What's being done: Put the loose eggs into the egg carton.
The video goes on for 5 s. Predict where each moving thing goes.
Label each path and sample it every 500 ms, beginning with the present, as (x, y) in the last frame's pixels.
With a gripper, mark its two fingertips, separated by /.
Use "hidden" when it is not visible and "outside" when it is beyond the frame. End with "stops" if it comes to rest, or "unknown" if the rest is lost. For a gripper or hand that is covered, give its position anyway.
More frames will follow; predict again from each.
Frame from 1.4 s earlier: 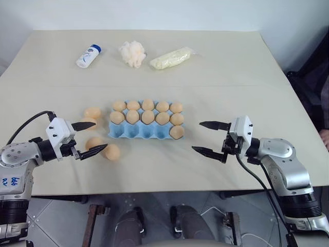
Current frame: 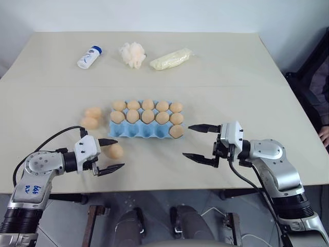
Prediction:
brown egg: (115, 151) (125, 145) (141, 132) (155, 131) (161, 130) (162, 130) stops
brown egg: (94, 144) (87, 137) (84, 134) (81, 134) (81, 134) (81, 134) (82, 134) (99, 131) (138, 123) (148, 129) (149, 129)
left gripper: (118, 142)/(125, 164) (124, 138)/(133, 153) (132, 125)/(141, 142) (135, 123)/(143, 144) (107, 125)/(119, 145) (93, 126)/(109, 139) (78, 127)/(99, 134) (95, 126)/(108, 131) (139, 116)/(148, 129) (147, 117)/(155, 137) (77, 126)/(95, 142)
right gripper: (188, 127)/(182, 153) (189, 125)/(182, 151) (189, 125)/(182, 151) (191, 124)/(182, 149) (186, 124)/(178, 150) (182, 123)/(175, 149) (177, 122)/(171, 149) (178, 122)/(172, 149) (182, 125)/(175, 150) (204, 125)/(193, 148) (191, 121)/(182, 146)

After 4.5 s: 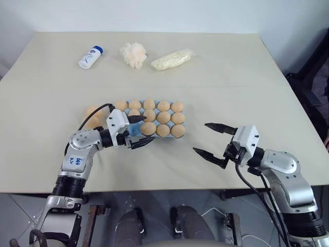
brown egg: (91, 121) (91, 121) (91, 121) (90, 122) (102, 122) (118, 121) (132, 127) stops
left gripper: (147, 117)/(155, 137) (77, 126)/(95, 142) (61, 127)/(83, 137) (80, 118)/(101, 126) (100, 115)/(116, 124) (118, 114)/(129, 125) (122, 114)/(134, 130) (90, 121)/(106, 136) (57, 126)/(78, 135) (71, 117)/(91, 124) (92, 106)/(108, 112)
right gripper: (204, 125)/(193, 148) (191, 121)/(182, 146) (185, 119)/(178, 145) (183, 119)/(176, 146) (182, 120)/(175, 147) (181, 122)/(174, 148) (184, 122)/(175, 148) (184, 122)/(174, 148) (181, 121)/(173, 147) stops

